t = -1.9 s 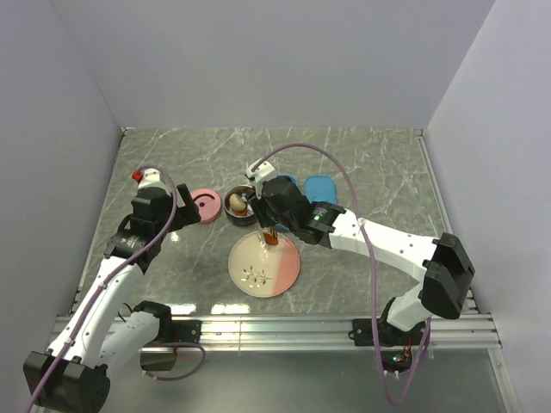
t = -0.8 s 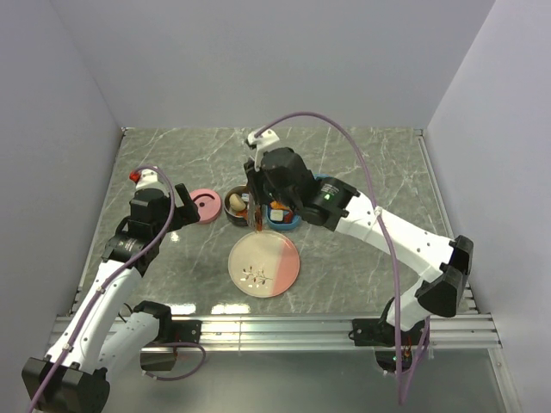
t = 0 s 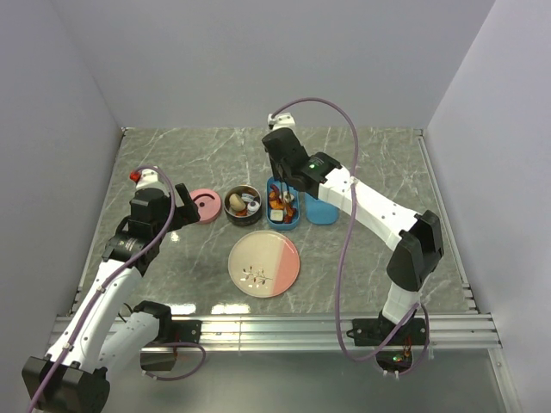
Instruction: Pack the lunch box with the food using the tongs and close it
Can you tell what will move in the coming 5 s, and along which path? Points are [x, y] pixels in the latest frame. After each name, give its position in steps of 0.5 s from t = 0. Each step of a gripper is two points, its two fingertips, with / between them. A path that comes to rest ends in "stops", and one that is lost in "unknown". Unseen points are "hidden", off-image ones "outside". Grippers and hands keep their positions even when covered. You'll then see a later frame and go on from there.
metal tongs: [282, 183] [284, 182] [286, 178] [307, 181] [339, 206] [359, 255] [356, 265] [354, 250] [353, 238] stops
robot's right gripper: [280, 167]/[286, 166] [283, 165]/[290, 163] [280, 162]/[290, 160] [293, 149]/[304, 148] [349, 194]/[360, 194] [357, 239]/[369, 239] [352, 241]/[364, 241] [348, 218]/[360, 218] [345, 218]/[358, 218] [343, 218]/[360, 217] [343, 198]/[361, 197]

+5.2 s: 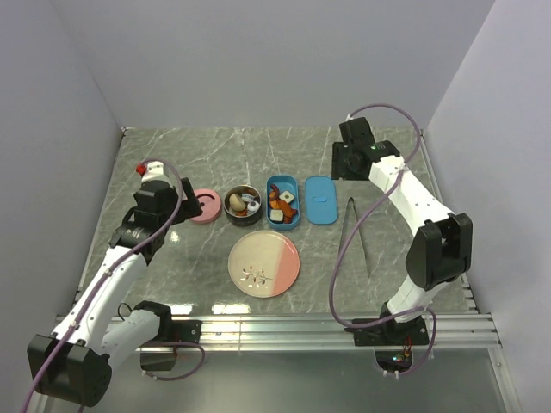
blue rectangular lid: [321, 200] [321, 200] [321, 200] [321, 200] [321, 200] [321, 199] [320, 190] [309, 176] [289, 194] [285, 199] [284, 197]
robot's right gripper: [338, 177]/[355, 178] [327, 194]/[340, 194] [327, 203]/[337, 203] [330, 204]/[340, 204] [332, 206]/[335, 206] [335, 206]/[335, 206] [337, 191]/[337, 191] [321, 180]/[321, 180] [299, 192]/[299, 192] [302, 205]/[302, 205] [300, 201]/[300, 201]

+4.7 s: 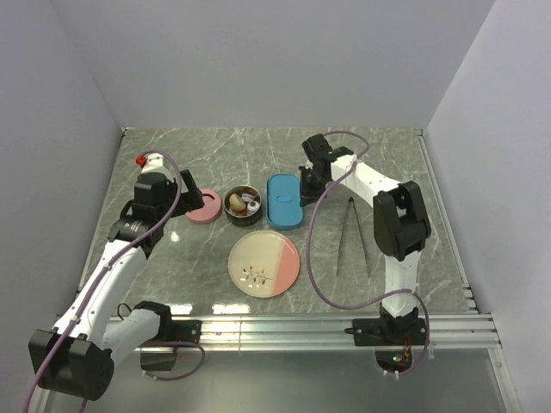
robot's right gripper: [302, 205]/[302, 205] [300, 201]/[300, 201] [297, 203]/[297, 203] [298, 204]/[298, 204] [299, 199]/[299, 199] [300, 202]/[300, 202] [299, 204]/[299, 204] [295, 192]/[305, 193] [287, 208]/[288, 208] [285, 218]/[286, 218] [284, 218]/[285, 218]

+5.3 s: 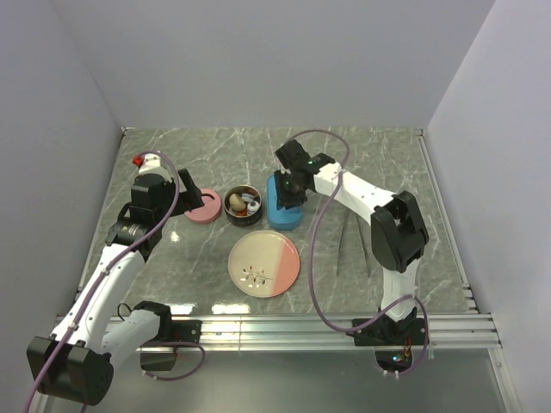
pink round lid: [203, 206] [203, 206] [203, 206] [202, 205] [200, 205] [197, 202] [199, 189] [233, 186] [242, 201] stops
robot's left gripper: [170, 199]/[199, 191] [160, 193]/[191, 191] [181, 191]/[206, 199] [187, 191]/[210, 198] [189, 195]/[201, 197] [195, 199]/[195, 199] [192, 180]/[192, 179] [229, 184]/[230, 184] [237, 201]/[237, 201] [238, 198]/[239, 198] [241, 199]/[241, 199]
robot's right gripper: [278, 208]/[285, 208] [272, 180]/[283, 179] [282, 182]/[293, 182] [294, 183]/[305, 184] [295, 186]/[306, 186] [296, 188]/[307, 189] [296, 187]/[306, 188] [299, 189]/[309, 190] [303, 194]/[313, 194] stops

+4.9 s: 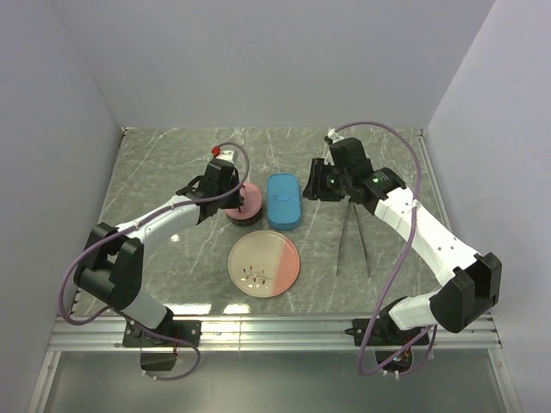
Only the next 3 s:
robot's left gripper: [241, 199]/[241, 199] [243, 198]/[243, 198] [240, 201]/[245, 201] [222, 193]/[250, 191] [156, 174]/[187, 162] [139, 198]/[169, 184] [133, 195]/[166, 181]
robot's right gripper: [304, 193]/[315, 194] [304, 193]/[315, 194] [305, 194]/[315, 194] [306, 195]/[317, 196] [333, 191]/[345, 192] [356, 187]/[369, 190] [357, 188]/[370, 191]

